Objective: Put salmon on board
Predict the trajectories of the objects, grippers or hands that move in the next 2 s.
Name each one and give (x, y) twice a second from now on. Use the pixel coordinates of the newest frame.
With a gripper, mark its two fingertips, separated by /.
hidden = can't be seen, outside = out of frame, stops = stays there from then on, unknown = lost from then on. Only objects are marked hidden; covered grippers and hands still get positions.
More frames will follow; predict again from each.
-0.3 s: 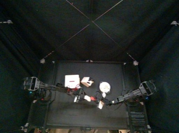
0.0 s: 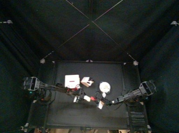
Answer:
red salmon piece: (93, 99) (96, 99) (98, 101) (97, 102) (96, 102)
robot's right gripper: (93, 102)/(94, 98) (95, 102)/(97, 99) (97, 104)/(99, 102) stops

